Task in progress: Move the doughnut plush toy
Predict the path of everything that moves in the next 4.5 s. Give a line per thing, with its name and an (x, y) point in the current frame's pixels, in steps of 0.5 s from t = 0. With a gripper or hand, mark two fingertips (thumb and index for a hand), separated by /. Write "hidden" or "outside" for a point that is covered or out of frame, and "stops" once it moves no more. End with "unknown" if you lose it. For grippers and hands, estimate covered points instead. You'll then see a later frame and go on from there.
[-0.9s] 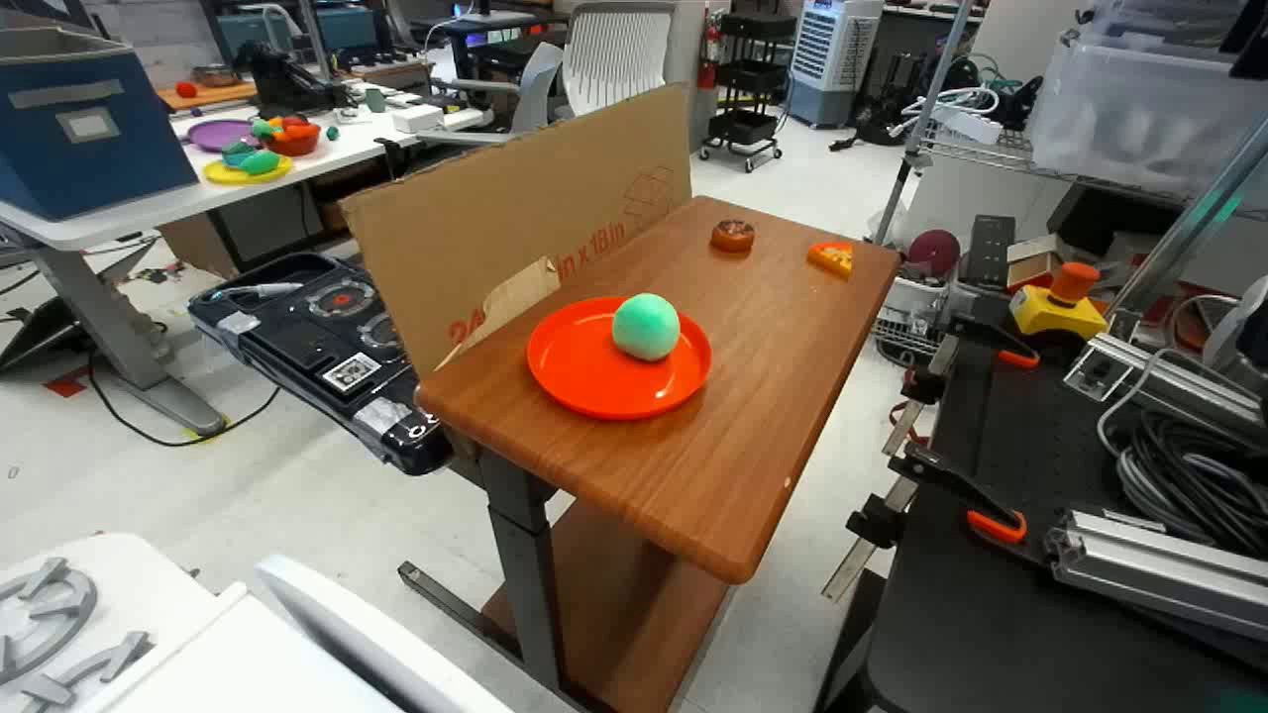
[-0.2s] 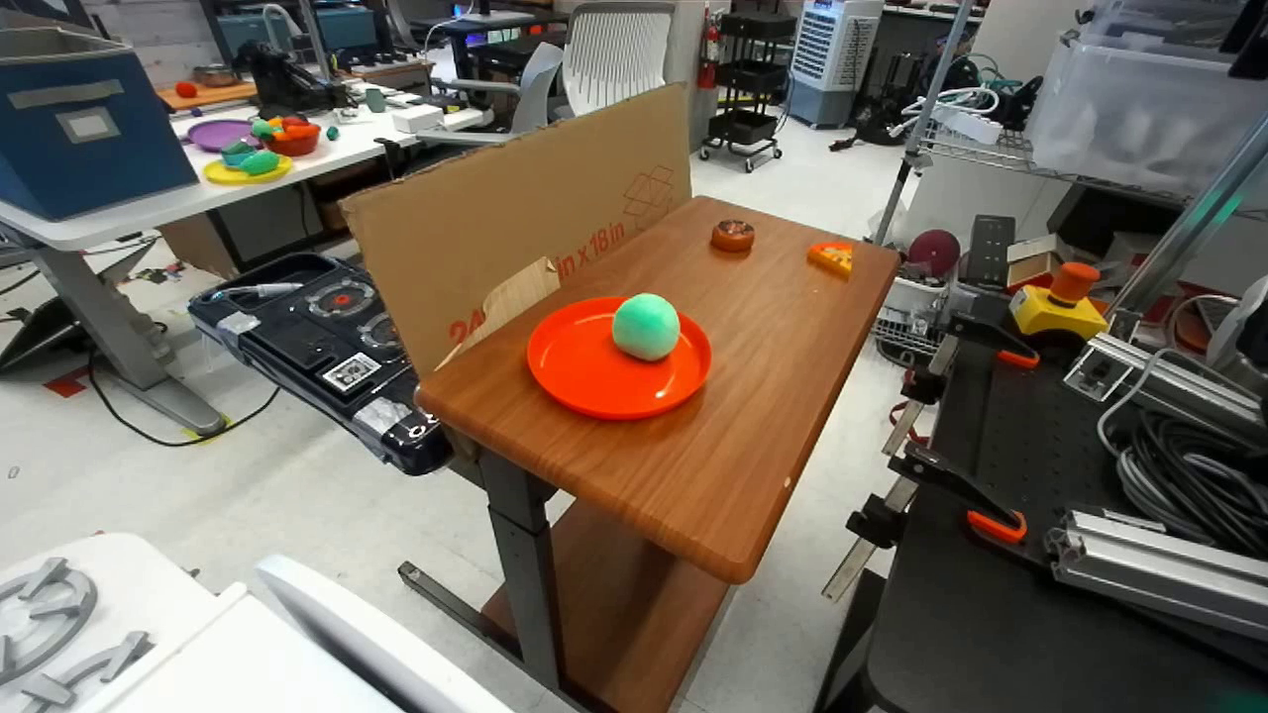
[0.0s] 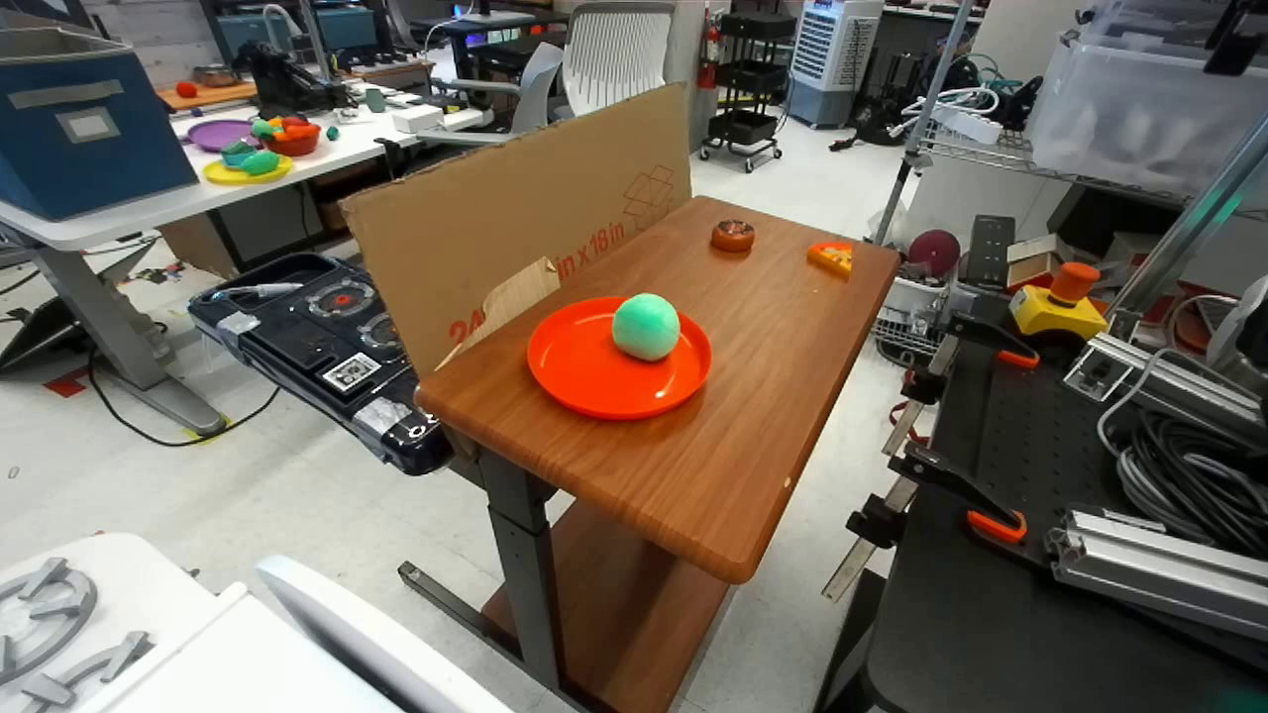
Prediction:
brown doughnut plush toy: (733, 236) (733, 236) (733, 236) (733, 236) (733, 236) (733, 236) (733, 236) (733, 236) (733, 238) (745, 265)
human hand: outside (1180, 184)/(1143, 219) (1113, 236)/(1088, 261) (1141, 281)/(1120, 305) (1153, 313)/(1137, 334) (1148, 326)/(1137, 343) (1158, 341)/(1146, 355) (1166, 340)/(1151, 357) (1185, 279)/(1147, 313) outside
gripper: (1223, 46)/(1224, 69) (1052, 33)/(1025, 50) (913, 67)/(867, 82) (833, 123)/(783, 139) (790, 175)/(739, 194) (766, 189)/(714, 209) (758, 209)/(708, 228) (752, 227)/(710, 245) (749, 224)/(713, 240) (758, 257)/(729, 282)

